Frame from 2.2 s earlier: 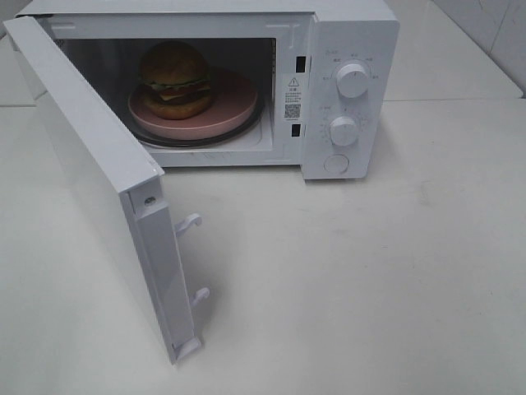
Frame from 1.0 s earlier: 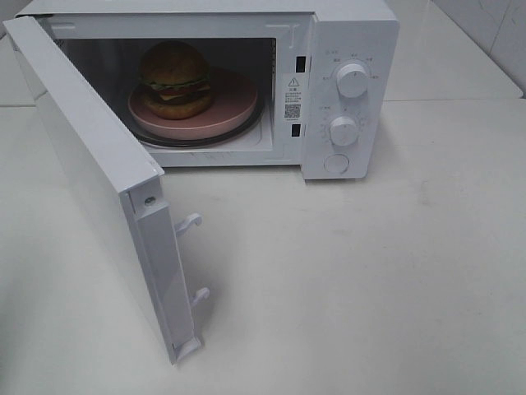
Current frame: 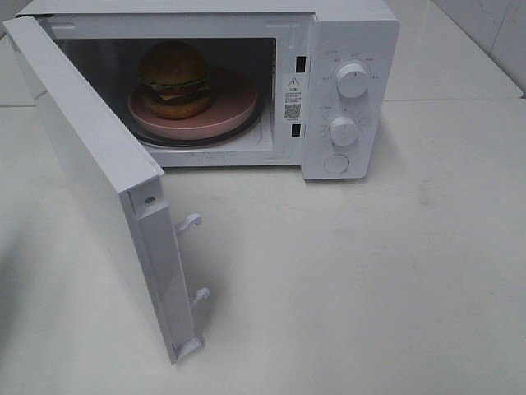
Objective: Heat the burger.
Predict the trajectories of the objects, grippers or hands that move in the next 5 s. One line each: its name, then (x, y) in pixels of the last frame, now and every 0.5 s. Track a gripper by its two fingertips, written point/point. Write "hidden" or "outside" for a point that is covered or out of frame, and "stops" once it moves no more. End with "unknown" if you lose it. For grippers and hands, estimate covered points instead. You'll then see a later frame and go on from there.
white microwave door: (99, 179) (99, 179) (102, 178) (138, 156) (172, 119) (174, 107) (174, 104) stops
left gripper: outside outside (26, 138)/(30, 143) (87, 114)/(91, 119) (158, 88)/(163, 93) (215, 79)/(220, 83) (247, 79)/(253, 82) (268, 78)/(274, 81) (253, 82)/(259, 86) (254, 115)/(262, 119) (224, 169)/(234, 174)

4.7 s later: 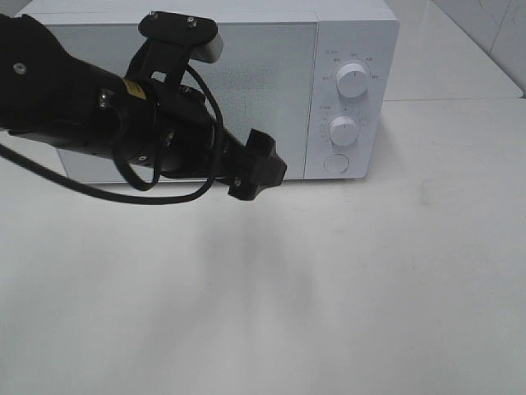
left gripper: (262, 136)/(272, 141) (191, 198)/(200, 204) outside outside outside outside outside outside outside outside outside

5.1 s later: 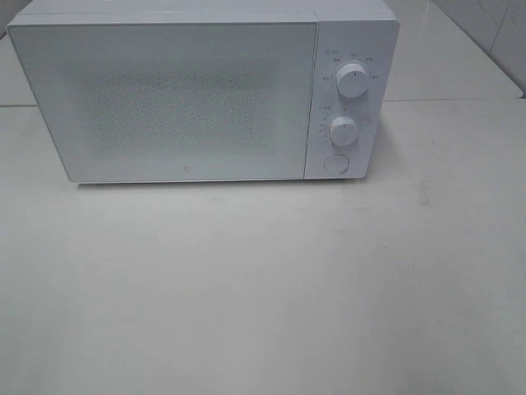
right gripper: outside outside (502, 106)/(507, 100) (482, 122)/(488, 116) (427, 147)/(433, 142) (374, 160)/(379, 157) (335, 149)/(352, 148) (318, 135)/(361, 134) (319, 125)/(370, 125) (313, 122)/(370, 123) (320, 125)/(363, 127)

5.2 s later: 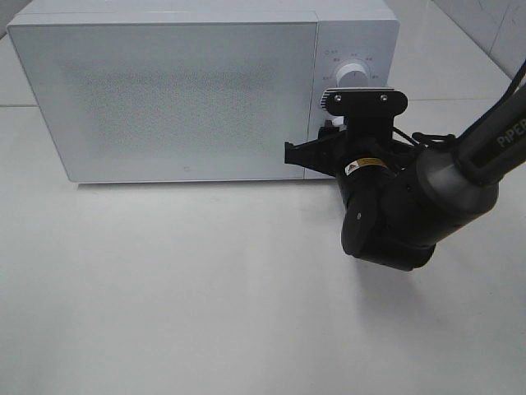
right gripper: (329, 127)/(358, 128) (330, 125)/(358, 132) (334, 120)/(353, 139) (341, 118)/(345, 143) (346, 117)/(339, 144) (348, 117)/(338, 143) (348, 117)/(338, 143) (344, 113)/(336, 146) (335, 103)/(336, 152) (316, 114)/(331, 156) (310, 149)/(328, 168)

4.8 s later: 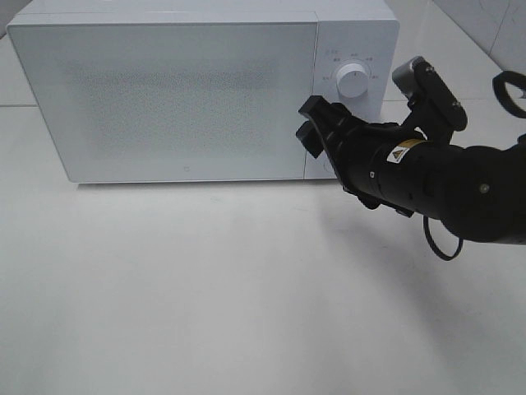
right gripper: (301, 132)/(324, 158) (338, 176)/(350, 188) (403, 202)/(413, 217) (467, 228)/(477, 245) outside outside outside outside outside outside outside

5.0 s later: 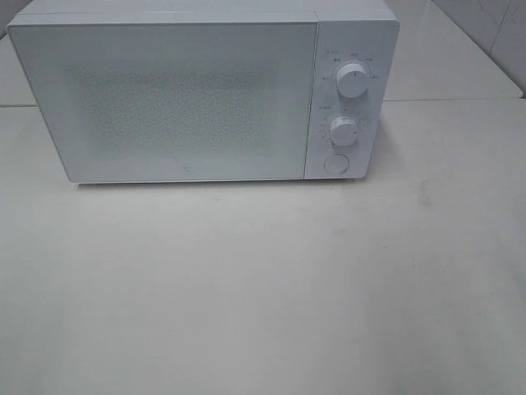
right gripper: outside outside (468, 77)/(473, 68) (441, 107)/(446, 100) (394, 138)/(401, 134) (360, 155)/(365, 152) (342, 165)/(347, 163) (350, 173)/(353, 178) (352, 166)/(353, 173) (346, 164)/(346, 170) (340, 162)/(340, 168)

